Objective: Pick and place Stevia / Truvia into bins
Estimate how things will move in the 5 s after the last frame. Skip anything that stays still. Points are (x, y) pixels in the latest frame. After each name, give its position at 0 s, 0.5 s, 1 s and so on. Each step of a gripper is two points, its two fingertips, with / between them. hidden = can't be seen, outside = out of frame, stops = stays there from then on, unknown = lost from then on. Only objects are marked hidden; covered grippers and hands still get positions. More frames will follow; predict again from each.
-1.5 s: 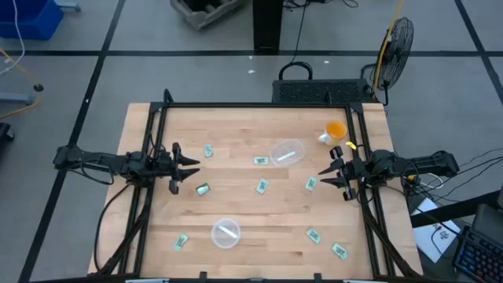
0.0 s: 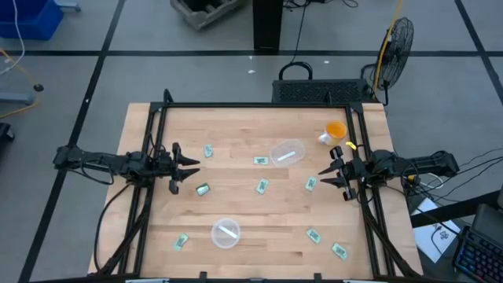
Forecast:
robot's left gripper: (200, 163)/(200, 170) (200, 163)/(200, 170) (200, 163)/(200, 170) (200, 163)/(200, 170) (200, 162)/(200, 169) (200, 161)/(200, 168) (199, 160)/(199, 166) (199, 160)/(199, 166) (198, 157)/(198, 164) (192, 143)/(193, 149) (189, 127)/(193, 133)
robot's right gripper: (320, 181)/(318, 176) (320, 181)/(318, 176) (320, 181)/(318, 176) (325, 177)/(324, 172) (328, 175)/(327, 169) (321, 183)/(318, 175) (314, 190)/(313, 183) (313, 194)/(311, 187) (308, 191)/(307, 184) (305, 191)/(304, 183) (304, 187)/(303, 180)

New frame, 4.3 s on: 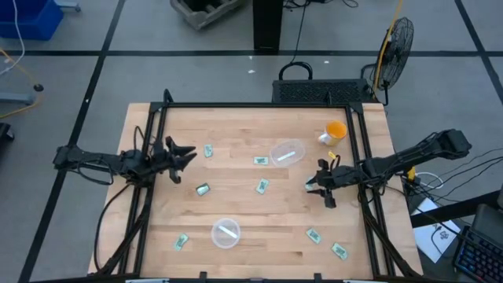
robot's left gripper: (196, 148)/(197, 153) (189, 134)/(191, 140) (196, 134)/(200, 139) (199, 144)/(204, 146) (201, 144)/(206, 146) (202, 145)/(207, 146) (207, 145)/(212, 147) (208, 146)/(213, 148) (209, 146)/(213, 148) (211, 147)/(215, 150) (214, 147)/(215, 148)

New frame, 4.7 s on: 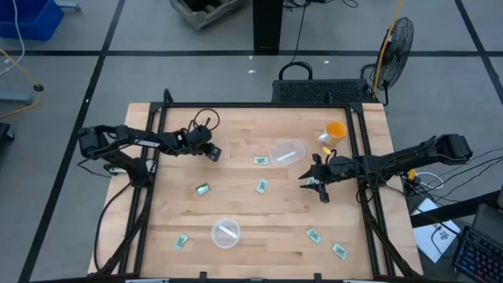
robot's left gripper: (211, 148)/(215, 150) (219, 149)/(220, 149) (241, 184)/(241, 184) (236, 226)/(235, 226) (231, 234)/(231, 235) (229, 233)/(230, 235) (229, 237)/(231, 241) (237, 216)/(237, 220) (234, 154)/(236, 159) (238, 150)/(240, 154) (239, 152)/(241, 156)
robot's right gripper: (300, 186)/(299, 179) (300, 186)/(299, 179) (300, 186)/(299, 179) (300, 186)/(299, 179) (300, 186)/(299, 179) (300, 186)/(299, 179) (300, 186)/(299, 179) (300, 184)/(299, 177) (297, 172)/(297, 165) (302, 184)/(300, 177) (319, 219)/(314, 213)

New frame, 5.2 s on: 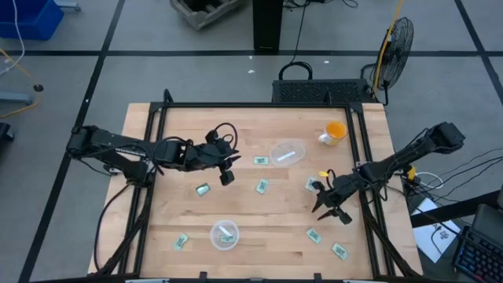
green sweetener packet: (314, 236) (314, 236) (314, 236) (314, 236) (315, 237) (315, 239) (307, 228) (299, 178) (296, 147) (286, 153) (281, 157)
robot's right gripper: (317, 220)/(312, 213) (310, 221)/(306, 214) (307, 233)/(303, 226) (311, 233)/(307, 226) (313, 235)/(309, 229) (314, 233)/(312, 231) (306, 232)/(306, 232) (295, 173)/(295, 173) (292, 146)/(292, 146) (291, 148)/(291, 148) (285, 156)/(286, 153)

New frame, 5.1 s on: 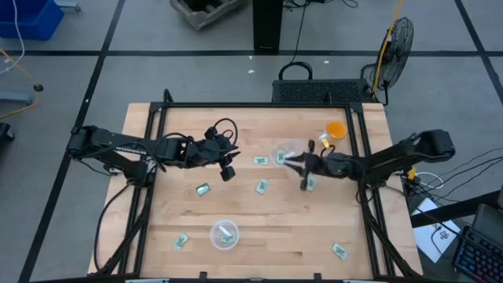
green sweetener packet: (340, 251) (340, 251) (340, 251) (340, 251) (340, 251) hidden hidden hidden hidden hidden (278, 156)
robot's right gripper: (284, 163)/(285, 160) (305, 214)/(303, 209) (329, 240)/(329, 236) (335, 247)/(336, 244) (335, 246)/(336, 242) (335, 247)/(336, 243) (336, 250)/(337, 246) (336, 248)/(336, 248) (321, 239)/(321, 239) (289, 174)/(289, 174) (285, 151)/(285, 151)

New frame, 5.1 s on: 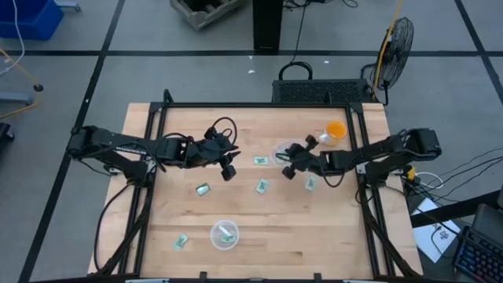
robot's left gripper: (238, 147)/(240, 151) (238, 147)/(240, 151) (216, 159)/(218, 163) (201, 172)/(203, 176) (201, 178)/(203, 182) (204, 176)/(205, 180) (205, 172)/(207, 176) (206, 170)/(208, 173) (206, 172)/(208, 176) (206, 178)/(207, 188) (204, 180)/(205, 188)
robot's right gripper: (285, 150)/(285, 150) (286, 150)/(287, 148) (274, 157)/(275, 153) (270, 162)/(271, 158) stops

